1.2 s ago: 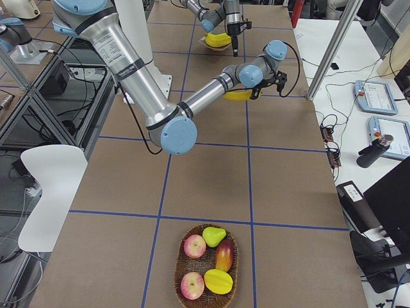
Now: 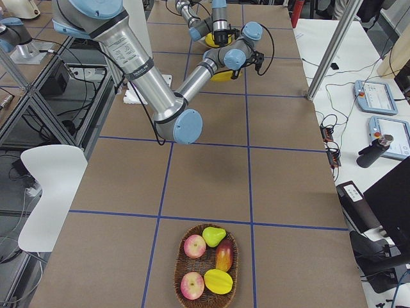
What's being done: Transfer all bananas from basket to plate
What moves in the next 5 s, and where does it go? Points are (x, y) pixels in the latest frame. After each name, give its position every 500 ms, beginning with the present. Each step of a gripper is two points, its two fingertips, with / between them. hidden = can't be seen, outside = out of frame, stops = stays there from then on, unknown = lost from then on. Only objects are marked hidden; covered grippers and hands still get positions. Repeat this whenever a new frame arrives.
yellow banana: (225, 76) (225, 74) (224, 73) (224, 72) (224, 72) (224, 72) (226, 69) (229, 64) (232, 58) (230, 51) (225, 43)
robot's left gripper: (223, 67)/(223, 65) (222, 70)/(223, 68) (222, 72)/(223, 70) (220, 74)/(220, 72) (217, 76)/(218, 75) (217, 77)/(218, 77) (217, 78)/(218, 77) (221, 80)/(222, 79) (229, 70)/(230, 70) (224, 50)/(226, 51) (219, 44)/(221, 45)
robot's right gripper: (234, 72)/(233, 78) (234, 69)/(232, 75) (233, 68)/(232, 74) (233, 68)/(232, 74) (233, 67)/(231, 73) (233, 67)/(231, 74) (234, 61)/(231, 75) (235, 56)/(231, 71) (250, 77)/(245, 93) (254, 105)/(251, 121) (254, 116)/(253, 132)

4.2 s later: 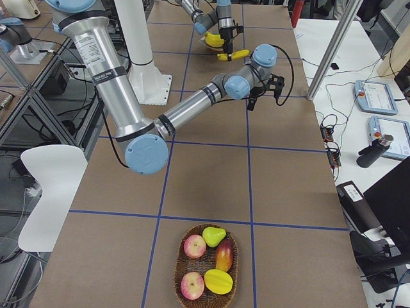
yellow banana: (233, 56) (228, 47) (222, 39) (220, 37) stops
robot's left gripper: (227, 60)/(229, 60) (221, 46)/(223, 46) (217, 43)/(219, 44) (215, 42)/(216, 43) (215, 42)/(216, 44) (215, 39)/(218, 42) (224, 27)/(226, 31) (233, 7)/(232, 12) outside outside outside
robot's right gripper: (254, 92)/(250, 109) (254, 113)/(252, 128) (254, 117)/(253, 133) (254, 118)/(253, 133) (254, 117)/(253, 133) (255, 117)/(254, 133) (258, 125)/(258, 141) (248, 163)/(253, 181) (240, 185)/(244, 205) (234, 198)/(235, 220) (228, 203)/(225, 226)

